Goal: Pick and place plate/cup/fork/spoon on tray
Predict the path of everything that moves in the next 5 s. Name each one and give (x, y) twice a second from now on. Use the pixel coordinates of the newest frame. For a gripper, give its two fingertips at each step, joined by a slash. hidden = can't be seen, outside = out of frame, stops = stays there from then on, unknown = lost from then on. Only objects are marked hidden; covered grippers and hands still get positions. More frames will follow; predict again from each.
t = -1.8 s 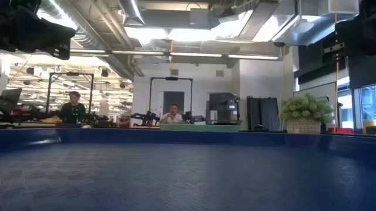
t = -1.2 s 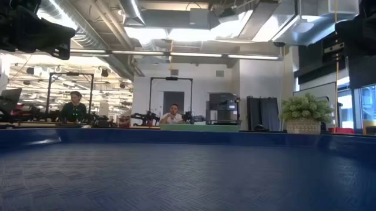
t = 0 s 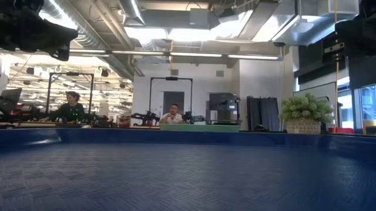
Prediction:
robot's left gripper: (76, 33)/(76, 33) (86, 26)/(86, 26) (78, 32)/(78, 32) (82, 24)/(82, 24) (74, 47)/(75, 44) (90, 75)/(89, 71) (82, 104)/(77, 101) (97, 126)/(93, 125) (101, 123)/(97, 122) (90, 124)/(85, 121) (88, 124)/(84, 121)
robot's right gripper: (338, 26)/(336, 27) (336, 26)/(335, 27) (339, 22)/(337, 23) (341, 17)/(340, 18) (332, 1)/(331, 3) (323, 7)/(322, 8) (312, 17)/(312, 18) (304, 24)/(303, 26) (280, 34)/(280, 35) (273, 76)/(273, 77) (271, 80)/(271, 80)

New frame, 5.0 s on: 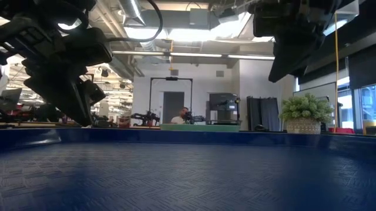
blue tray: (188, 171) (188, 171) (188, 171) (188, 170) (188, 170) (189, 169) (190, 167) (193, 165) (193, 164) (192, 162) (191, 158)
robot's left gripper: (88, 124)/(84, 121) (94, 124)/(94, 124) (96, 123)/(96, 123) (96, 122)/(96, 122) (95, 144)/(95, 144) (104, 149)/(104, 149) (117, 146)/(117, 146) (125, 137)/(125, 137) (123, 97)/(123, 97) (127, 88)/(127, 88) (127, 88)/(127, 88)
robot's right gripper: (271, 80)/(271, 80) (270, 104)/(270, 104) (278, 97)/(278, 98) (269, 125)/(269, 125) (246, 93)/(246, 93) (243, 88)/(243, 89) (243, 88)/(243, 88) (244, 87)/(244, 87) (262, 113)/(262, 113) (274, 141)/(274, 141) (268, 145)/(268, 145)

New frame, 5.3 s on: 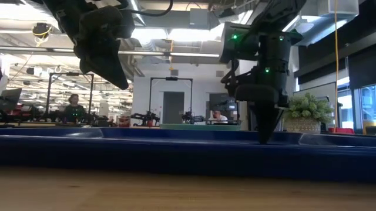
teal plate: (200, 129) (200, 129) (200, 128) (200, 127) (200, 127) (200, 127) (200, 127) (200, 127) (202, 126) (205, 125) (205, 118)
robot's left gripper: (127, 88)/(127, 88) (127, 88)/(127, 88) (127, 88)/(127, 88) (127, 88)/(127, 88) (123, 89)/(123, 89) (123, 89)/(123, 89) (130, 90)/(130, 90) (133, 92)/(133, 92) stops
robot's right gripper: (263, 143)/(263, 143) (260, 142)/(260, 142) (257, 140)/(257, 140) (248, 118)/(248, 118) (229, 93)/(227, 93) (229, 101)/(225, 99) (236, 117)/(231, 115) (234, 126)/(228, 123) (235, 134)/(229, 131) (229, 135)/(228, 135) (224, 119)/(224, 118)

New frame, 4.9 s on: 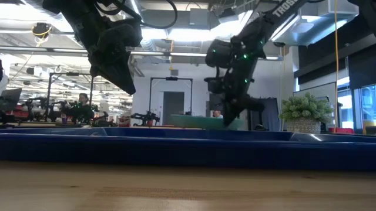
teal plate: (206, 123) (199, 100) (197, 86) (197, 103) (196, 112) (197, 121) (197, 127) stops
robot's left gripper: (134, 93)/(134, 93) (131, 80)/(131, 80) (119, 56)/(119, 56) (118, 51)/(118, 51) (118, 51)/(118, 51) (121, 48)/(121, 48) (121, 48)/(121, 48) (101, 45)/(101, 45) (38, 68)/(38, 68) (25, 65)/(25, 65) (26, 65)/(26, 65)
robot's right gripper: (225, 125)/(225, 125) (226, 95)/(226, 95) (234, 64)/(233, 64) (246, 88)/(245, 88) (249, 104)/(248, 104) (260, 122)/(256, 122) (262, 120)/(253, 120) (252, 78)/(246, 80) (210, 38)/(208, 39) (257, 11)/(254, 13) outside

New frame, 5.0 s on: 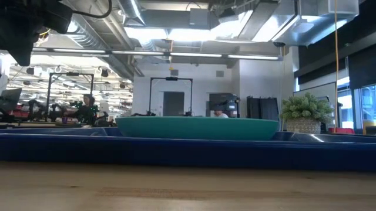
green translucent cup: hidden hidden hidden hidden hidden hidden hidden hidden hidden (283, 90) (272, 97)
robot's left gripper: (26, 65)/(26, 65) (42, 55)/(42, 55) (65, 41)/(65, 41) stops
robot's right gripper: outside outside outside outside outside outside outside outside (329, 30)/(328, 31) (281, 79)/(281, 80) (271, 85)/(271, 85)

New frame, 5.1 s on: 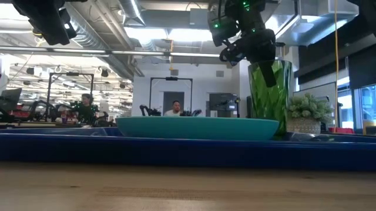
green translucent cup: (270, 98) (272, 99) (274, 100) (270, 100) (264, 100) (258, 100) stops
robot's left gripper: (67, 43)/(67, 43) (67, 43)/(67, 43) (67, 43)/(67, 43) (67, 43)/(67, 43) (67, 43)/(67, 43) (53, 42)/(53, 42) outside outside outside outside outside
robot's right gripper: (271, 86)/(271, 86) (272, 90)/(271, 90) (271, 92)/(270, 93) (268, 89)/(268, 90) (247, 73)/(247, 74) (226, 42)/(226, 44) (219, 14)/(219, 16) stops

